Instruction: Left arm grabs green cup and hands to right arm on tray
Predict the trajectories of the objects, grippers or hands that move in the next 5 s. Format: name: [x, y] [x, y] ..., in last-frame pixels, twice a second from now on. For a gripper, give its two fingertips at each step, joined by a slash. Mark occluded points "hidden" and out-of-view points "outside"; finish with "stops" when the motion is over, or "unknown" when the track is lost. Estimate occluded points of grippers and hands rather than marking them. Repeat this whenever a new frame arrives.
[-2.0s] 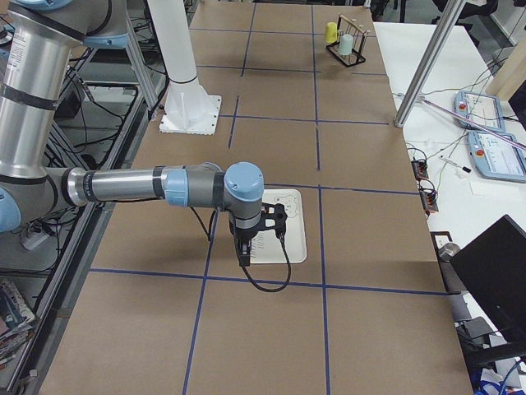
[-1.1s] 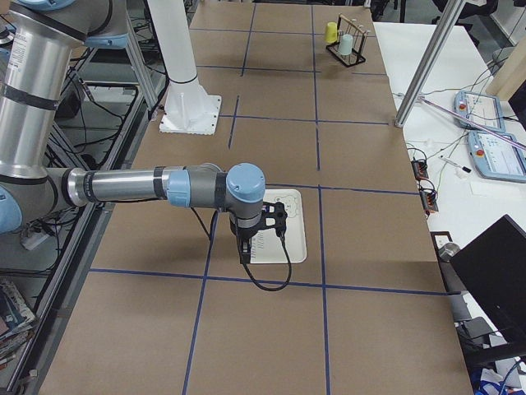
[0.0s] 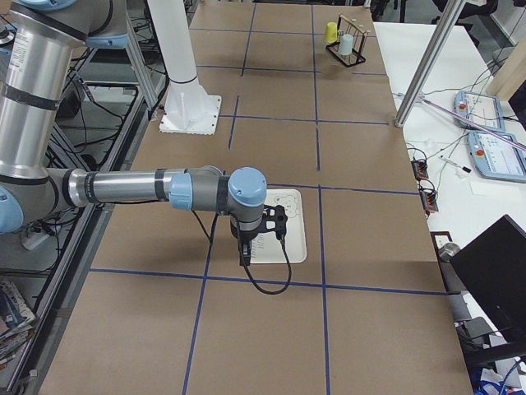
robot's left gripper: outside/[282, 1] outside/[282, 1] outside/[281, 2] outside/[289, 1] [311, 1]/[310, 6] [332, 13]/[331, 21] [343, 24]/[342, 33] [345, 32]/[343, 42] [346, 37]/[344, 47] [345, 41]/[344, 51] [345, 42]/[344, 52]

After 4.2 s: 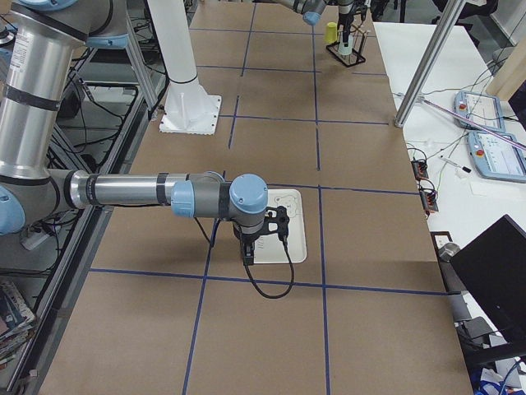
pale green cup: [346, 44] [347, 41] [349, 38] [350, 35] [346, 28] [341, 22] [331, 36] [320, 51] [309, 63] [295, 57] [281, 52]
robot's left gripper: [346, 39]/[344, 49] [345, 42]/[343, 52] [346, 42]/[344, 51] [350, 34]/[349, 42] [347, 24]/[346, 31] [341, 20]/[341, 26] [326, 41]/[328, 44] [314, 58]/[317, 57] [309, 66]/[313, 61] [300, 68]/[305, 60] [283, 61]/[289, 50]
robot's right gripper: [246, 231]/[247, 259] [246, 231]/[247, 259] [246, 231]/[247, 259] [246, 231]/[247, 259] [246, 230]/[246, 258] [251, 220]/[254, 247] [267, 191]/[274, 215] [285, 148]/[291, 169] [283, 108]/[283, 131] [271, 71]/[268, 94] [260, 49]/[257, 72]

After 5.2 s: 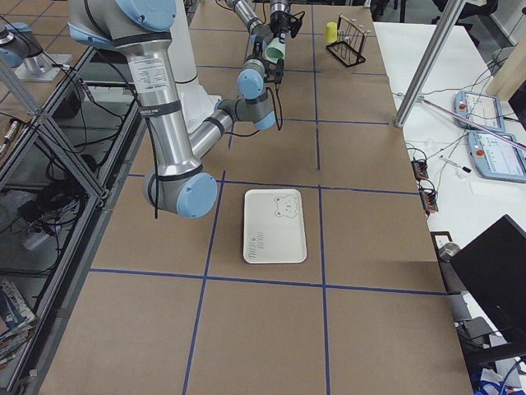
pale green cup: [275, 50] [271, 49] [267, 48] [266, 48] [265, 48] [265, 48] [265, 47] [265, 47] [275, 86] [286, 126] [288, 162]
robot's left gripper: [277, 58]/[283, 47] [266, 58]/[272, 46] [265, 57]/[271, 46] [262, 58]/[268, 47] [260, 58]/[267, 47] [260, 59]/[266, 47] [259, 58]/[266, 45] [260, 58]/[269, 41] [265, 60]/[274, 45] [287, 57]/[297, 44] [305, 61]/[314, 53]
robot's right gripper: [259, 46]/[256, 69] [264, 35]/[260, 58] [261, 34]/[257, 56] [265, 30]/[261, 52] [267, 33]/[262, 54] [263, 38]/[261, 49] [262, 43]/[261, 46] [262, 45]/[262, 46] [270, 64]/[269, 65] [282, 110]/[282, 111] [290, 150]/[290, 150]

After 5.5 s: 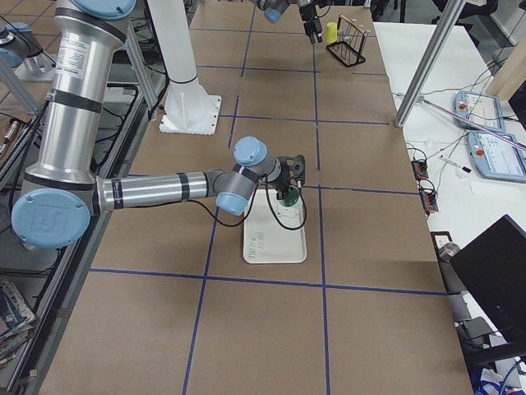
pale green cup: [288, 196] [278, 208] [269, 219] stops
robot's left gripper: [313, 49]/[320, 46] [302, 38]/[306, 42] [293, 31]/[295, 36] [292, 29]/[294, 35] [292, 28]/[294, 34] [290, 24]/[290, 31] [285, 3]/[281, 10] outside stops
robot's right gripper: [292, 184]/[292, 185] [277, 207]/[277, 207] [267, 211]/[267, 212] [267, 213]/[267, 214] [270, 203]/[272, 219] [278, 190]/[280, 212] [263, 223]/[268, 247] [235, 246]/[239, 274] [235, 241]/[239, 269] [238, 237]/[242, 265] [239, 238]/[243, 266]

